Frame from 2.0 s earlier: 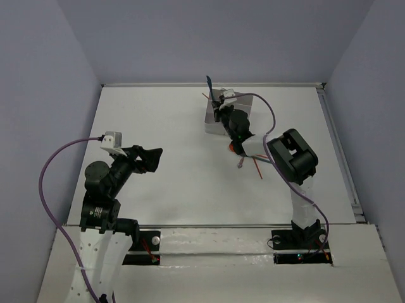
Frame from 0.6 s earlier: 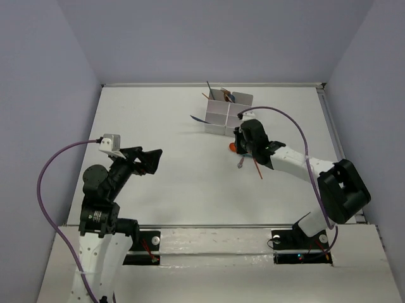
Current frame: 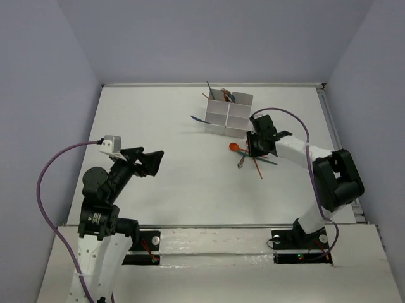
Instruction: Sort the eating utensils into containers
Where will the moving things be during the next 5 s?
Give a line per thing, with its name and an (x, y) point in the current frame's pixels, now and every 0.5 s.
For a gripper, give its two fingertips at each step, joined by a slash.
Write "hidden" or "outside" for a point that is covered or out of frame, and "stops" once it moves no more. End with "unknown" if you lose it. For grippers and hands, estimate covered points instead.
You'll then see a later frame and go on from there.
orange plastic spoon: (247, 151) (246, 150) (245, 150) (244, 151) (241, 157) (241, 157) (241, 157) (239, 155) (235, 154) stops
robot's right gripper: (251, 153)/(256, 152) (249, 152)/(254, 151) (246, 147)/(251, 146) (241, 148)/(246, 145) (236, 152)/(241, 149) (231, 152)/(237, 148) (231, 159)/(239, 152) (225, 156)/(232, 150) (218, 157)/(226, 150) (222, 158)/(229, 151) (226, 155)/(228, 153)

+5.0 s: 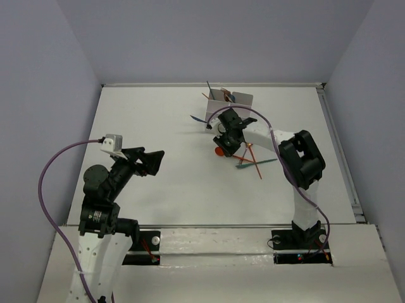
orange plastic spoon: (232, 155) (230, 141) (231, 111) (245, 93) (244, 96) (234, 105) (232, 113) stops
copper metal spoon: (246, 151) (246, 151) (246, 151) (246, 151) (246, 151) (246, 151) (246, 151) (246, 151) (246, 152) (248, 149) (251, 130)
teal plastic knife: (256, 163) (259, 172) stops
robot's right gripper: (226, 155)/(228, 153) (226, 147)/(227, 147) (226, 99)/(227, 98) (246, 83)/(247, 83) (246, 88)/(247, 87) (245, 92)/(255, 92) (245, 129)/(252, 130) (243, 146)/(251, 148) (245, 146)/(250, 147) (249, 145)/(250, 145) (254, 122)/(254, 122)

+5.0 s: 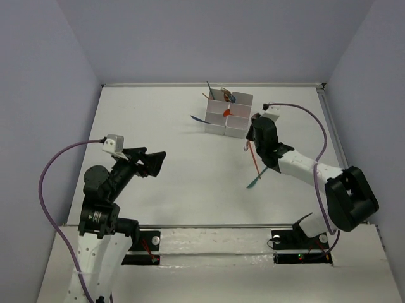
copper metal spoon: (251, 132) (243, 95) (239, 91) (232, 104) (233, 110) stops
teal plastic knife: (260, 175) (260, 175) (260, 175) (260, 175) (260, 175) (260, 175) (260, 175) (260, 175) (261, 173) (261, 167) (222, 158)
robot's left gripper: (146, 147)/(165, 151) (146, 146)/(164, 150) (146, 146)/(165, 149) (145, 146)/(164, 149) (145, 146)/(164, 149) (147, 148)/(166, 153) (149, 149)/(168, 157) (150, 150)/(168, 157) (148, 149)/(167, 155) (162, 151)/(175, 156) (187, 163)/(193, 165)
robot's right gripper: (253, 125)/(254, 125) (247, 92)/(247, 92) (241, 87)/(241, 87) (239, 94)/(245, 94) (249, 100)/(256, 101) (260, 145)/(269, 148) (267, 163)/(274, 165) (263, 163)/(275, 166) (262, 164)/(267, 165) (263, 159)/(264, 159) (226, 144)/(227, 144)

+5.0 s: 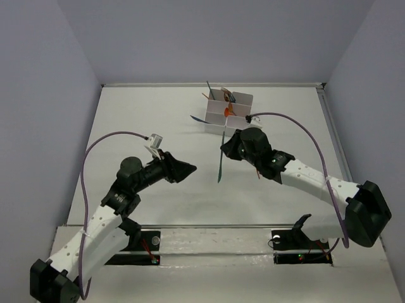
teal plastic knife: (221, 158) (210, 157) (207, 160) (203, 167) (202, 183) (202, 188) (201, 189) (199, 190) (198, 191) (202, 181) (211, 134)
robot's left gripper: (189, 164)/(195, 166) (204, 166)/(211, 167) (210, 165)/(211, 165) (204, 174)/(205, 174) (201, 194)/(202, 194) (204, 194)/(205, 194) (202, 194)/(203, 194) (200, 196)/(201, 196) (199, 196)/(200, 196) (192, 174)/(204, 185) (162, 150)/(182, 158)
robot's right gripper: (224, 144)/(225, 145) (209, 143)/(210, 143) (206, 146)/(213, 147) (217, 157)/(225, 150) (206, 174)/(209, 161) (203, 190)/(204, 177) (203, 190)/(203, 178) (203, 187)/(203, 179) (202, 188)/(202, 183) (203, 181)/(203, 180) (210, 137)/(211, 136)

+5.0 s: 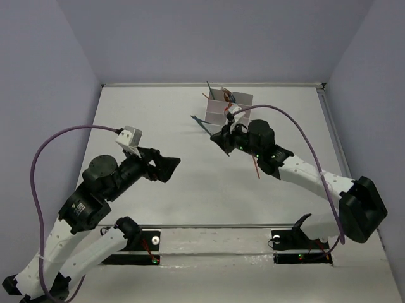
teal plastic knife: (211, 134) (206, 94) (210, 94) (213, 97) (209, 109) (204, 121) stops
orange chopstick: (254, 160) (254, 160) (254, 160) (254, 160) (254, 160) (254, 160) (254, 160) (254, 160) (254, 159) (257, 156) (227, 83)
robot's left gripper: (162, 150)/(182, 158) (156, 154)/(177, 158) (154, 151)/(176, 154) (155, 149)/(176, 152) stops
robot's right gripper: (210, 137)/(211, 136) (206, 96)/(207, 96) (210, 96)/(211, 95) (214, 98)/(214, 98) (211, 107)/(219, 105) (229, 106)/(232, 106) (254, 136)/(259, 137) (251, 151)/(259, 152) (252, 145)/(255, 145) (257, 139)/(257, 139) (228, 65)/(229, 65)

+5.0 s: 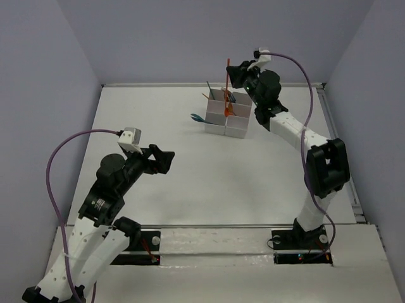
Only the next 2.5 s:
orange chopstick: (227, 83) (211, 72) (213, 88) (212, 97) stops
robot's left gripper: (154, 148)/(174, 151) (151, 147)/(171, 149) (150, 147)/(171, 148) (148, 146)/(169, 147) (140, 144)/(161, 145) (134, 143)/(156, 144)
robot's right gripper: (228, 65)/(229, 65) (209, 53)/(210, 53) (211, 74)/(212, 73) (212, 57)/(231, 50) (238, 108)/(257, 105) (278, 132)/(296, 133)

